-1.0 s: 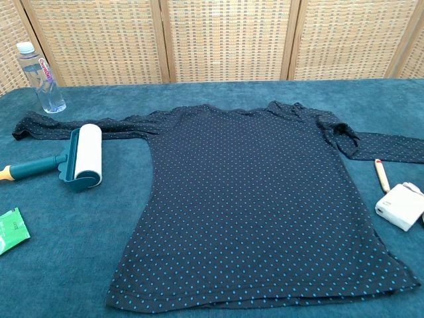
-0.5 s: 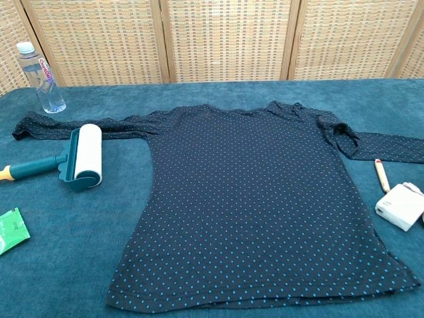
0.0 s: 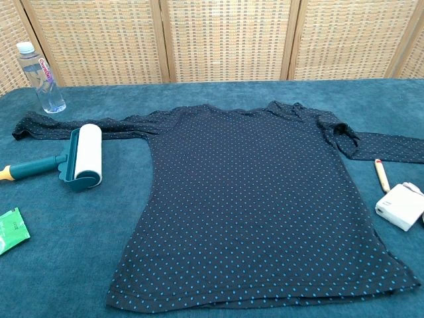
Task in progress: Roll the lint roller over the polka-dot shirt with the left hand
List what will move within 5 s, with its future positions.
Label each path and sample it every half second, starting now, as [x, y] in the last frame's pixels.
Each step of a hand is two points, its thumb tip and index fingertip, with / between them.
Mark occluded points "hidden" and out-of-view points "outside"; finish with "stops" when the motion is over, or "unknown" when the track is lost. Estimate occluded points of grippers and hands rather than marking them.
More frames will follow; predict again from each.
teal and white lint roller: [67, 160] [67, 160] [67, 160] [67, 160] [67, 160] [67, 160] [67, 161] [73, 148] [93, 132] [126, 136] [150, 145]
left robot hand: outside outside [0, 152]/[6, 117] [17, 161]/[17, 139] [24, 157]/[24, 146] [29, 166]/[29, 156] [33, 178]/[34, 164] [39, 161]/[40, 146] [56, 139]/[60, 125] [89, 137]/[94, 124] [115, 142]/[120, 129]

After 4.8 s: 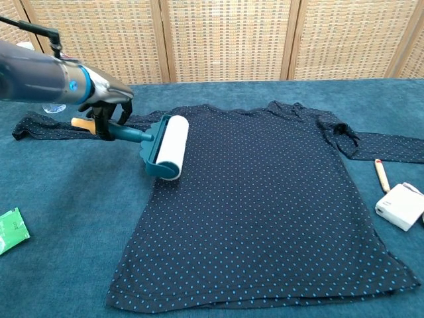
teal and white lint roller: [149, 142] [152, 149] [178, 156] [217, 159] [194, 159] [159, 159] [152, 160] [201, 162] [212, 165] [165, 159] [125, 157]
left robot hand: [113, 139]/[119, 126] [117, 146]/[122, 132] [142, 155]/[147, 140] [179, 160]/[183, 144] [156, 159]/[161, 144] [122, 158]/[128, 143] [115, 159]/[121, 145] [163, 161]/[168, 145] [173, 166]/[177, 149] [128, 159]/[133, 143] [88, 158]/[94, 143]

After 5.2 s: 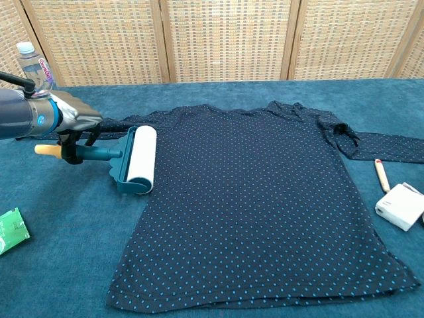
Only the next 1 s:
left robot hand: [81, 162]/[87, 147] [89, 148]/[117, 95] outside

